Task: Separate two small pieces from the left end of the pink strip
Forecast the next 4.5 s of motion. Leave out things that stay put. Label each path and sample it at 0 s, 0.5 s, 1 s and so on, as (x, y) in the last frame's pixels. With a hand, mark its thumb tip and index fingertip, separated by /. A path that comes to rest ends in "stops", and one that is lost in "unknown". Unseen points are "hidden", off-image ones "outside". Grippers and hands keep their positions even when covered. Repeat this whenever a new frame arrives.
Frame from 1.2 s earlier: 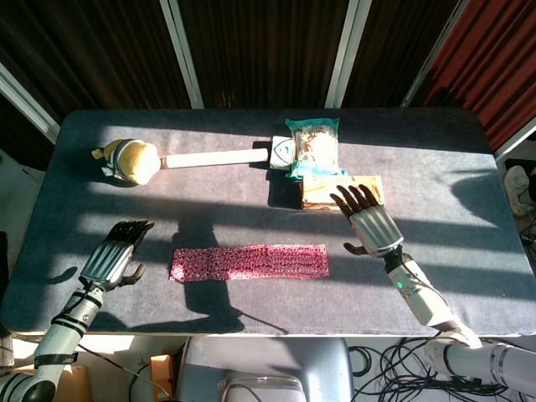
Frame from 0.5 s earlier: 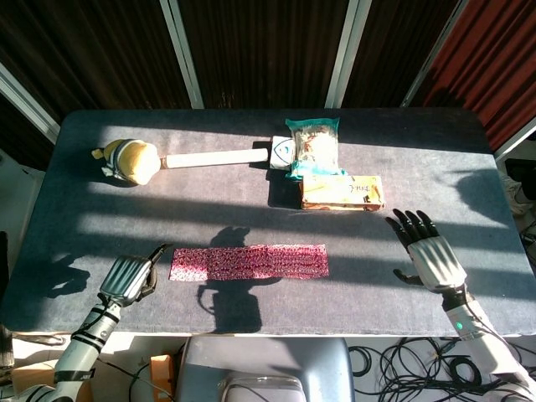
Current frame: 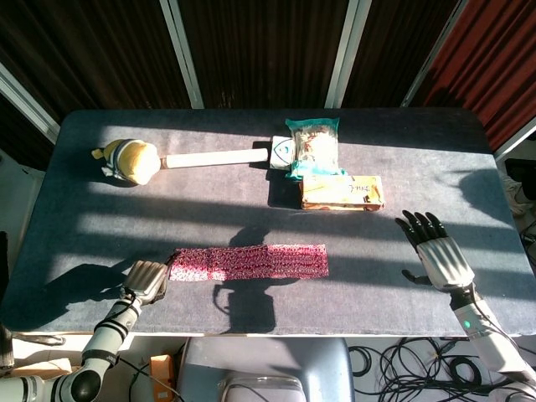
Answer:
pink patterned card: (182, 265) (182, 265) (173, 260) (147, 247) stops
pink patterned card: (188, 265) (188, 265) (188, 265) (188, 265) (188, 265) (188, 265) (185, 264) (166, 269) (148, 283) (144, 289)
left robot hand: (165, 278)/(179, 252) (173, 287)/(188, 263) (165, 282)/(178, 259) (142, 266)/(151, 243) (159, 276)/(172, 250) (172, 292)/(187, 267) (169, 293)/(183, 269) (150, 301)/(164, 275) (132, 314)/(148, 286) (85, 310)/(99, 275)
right robot hand: (402, 271)/(395, 219) (400, 272)/(394, 220) (402, 274)/(394, 223) (401, 276)/(393, 224) (399, 277)/(391, 226) (401, 277)/(393, 226) (403, 278)/(395, 227) (404, 280)/(395, 228) (400, 280)/(392, 229) (415, 285)/(415, 231)

